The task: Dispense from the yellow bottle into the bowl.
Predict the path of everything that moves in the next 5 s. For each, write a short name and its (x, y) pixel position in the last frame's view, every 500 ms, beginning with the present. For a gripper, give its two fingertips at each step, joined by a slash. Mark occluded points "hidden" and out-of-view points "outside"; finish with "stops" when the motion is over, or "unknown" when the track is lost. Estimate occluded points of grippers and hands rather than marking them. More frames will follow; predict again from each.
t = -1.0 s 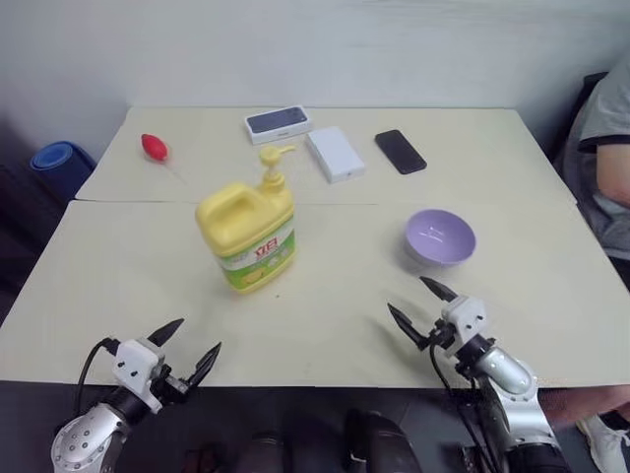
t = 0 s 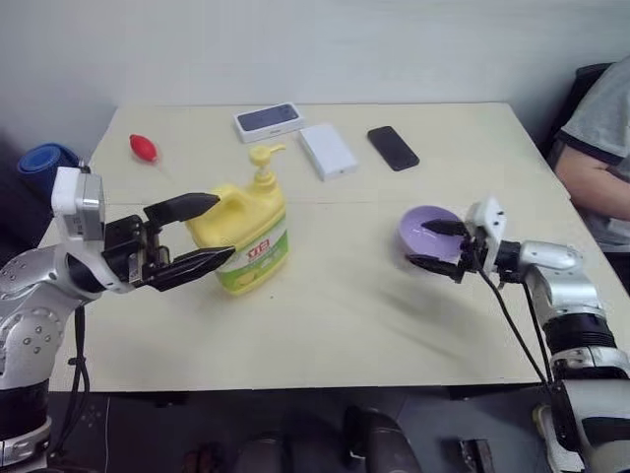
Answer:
purple bowl: (433, 236) (408, 223) (373, 207) (332, 193) (317, 177) (310, 167) (308, 162) (310, 164) (308, 164) (318, 173) (378, 205)
left gripper: (220, 198)/(236, 248) (224, 165)/(240, 206) (226, 122)/(242, 151) (248, 98)/(257, 111) (271, 130)/(273, 134) (277, 132)/(279, 137) (278, 139)/(279, 144) (276, 151)/(277, 156) (274, 151)/(275, 156) (232, 145)/(234, 149) (159, 195)/(161, 199)
right gripper: (420, 225)/(405, 256) (395, 225)/(381, 250) (369, 218)/(357, 237) (333, 208)/(324, 224) (319, 193)/(310, 209) (314, 185)/(305, 202) (310, 180)/(302, 197) (310, 181)/(302, 198) (311, 182)/(303, 199) (320, 192)/(312, 207) (375, 223)/(366, 236)

